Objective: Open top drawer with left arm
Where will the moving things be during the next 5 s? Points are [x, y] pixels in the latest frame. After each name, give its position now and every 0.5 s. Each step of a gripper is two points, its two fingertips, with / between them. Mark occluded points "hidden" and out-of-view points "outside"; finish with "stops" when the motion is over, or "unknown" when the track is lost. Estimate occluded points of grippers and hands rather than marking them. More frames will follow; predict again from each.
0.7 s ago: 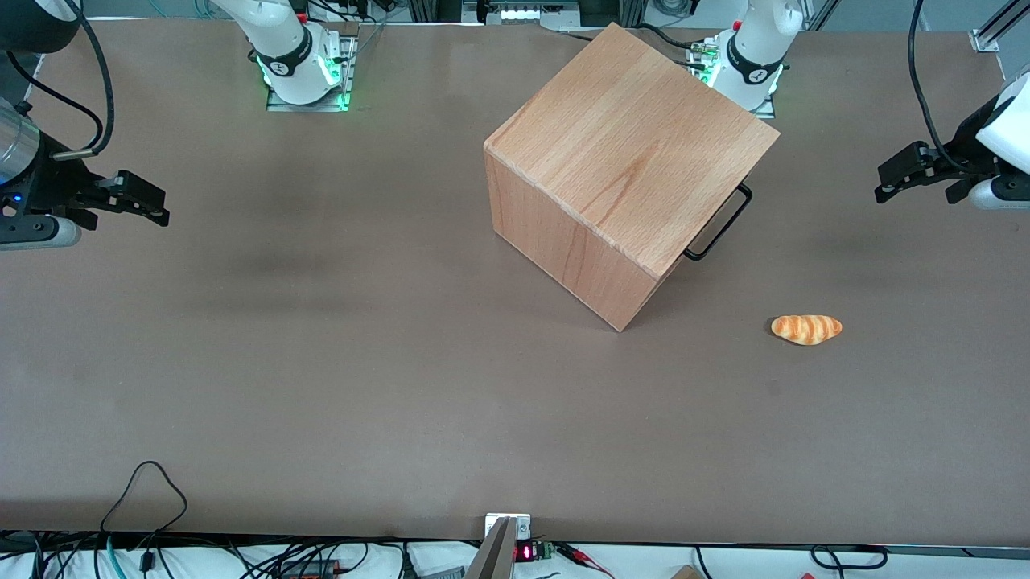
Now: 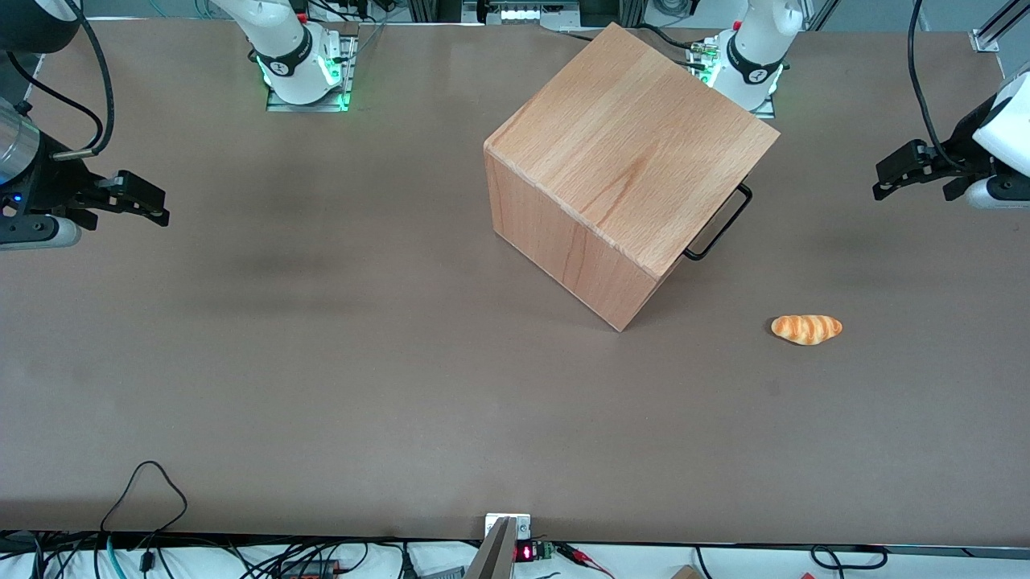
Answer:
wooden top drawer with black handle: [650, 191] [650, 191] [650, 191] [650, 191] [650, 191] [650, 191] [656, 195] [680, 212] [714, 237] [730, 248] [746, 259]
gripper: [879, 193]/[944, 193] [872, 196]/[937, 197] [792, 232]/[845, 239] [739, 223]/[788, 238] [724, 223]/[769, 242] [725, 223]/[768, 246] [725, 227]/[765, 255] [736, 243]/[774, 274] [789, 276]/[834, 304] [828, 293]/[877, 320] [837, 288]/[888, 316]

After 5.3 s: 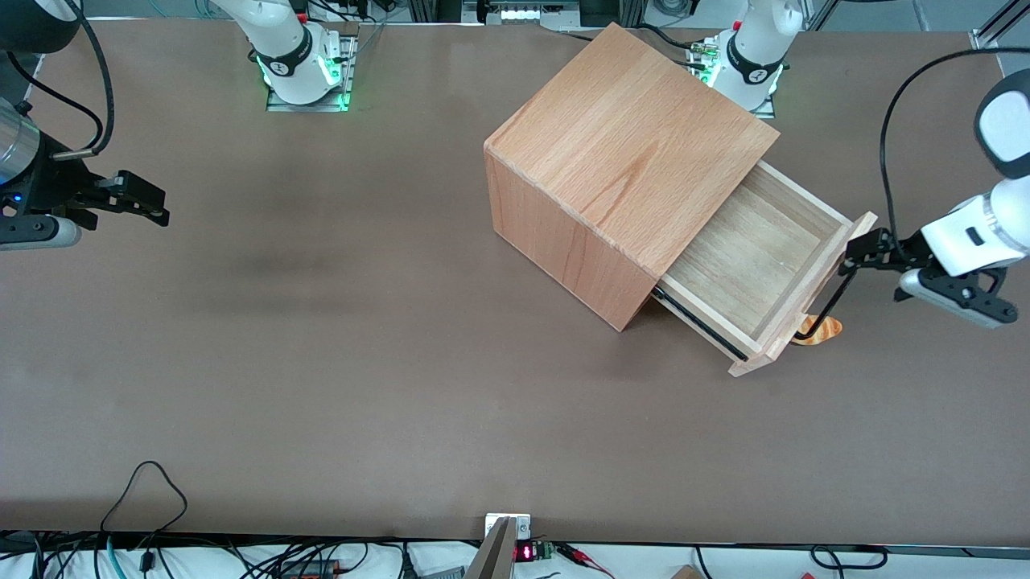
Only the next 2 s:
gripper: [842, 270]/[894, 294] [881, 195]/[943, 203] [899, 167]/[967, 168] stops

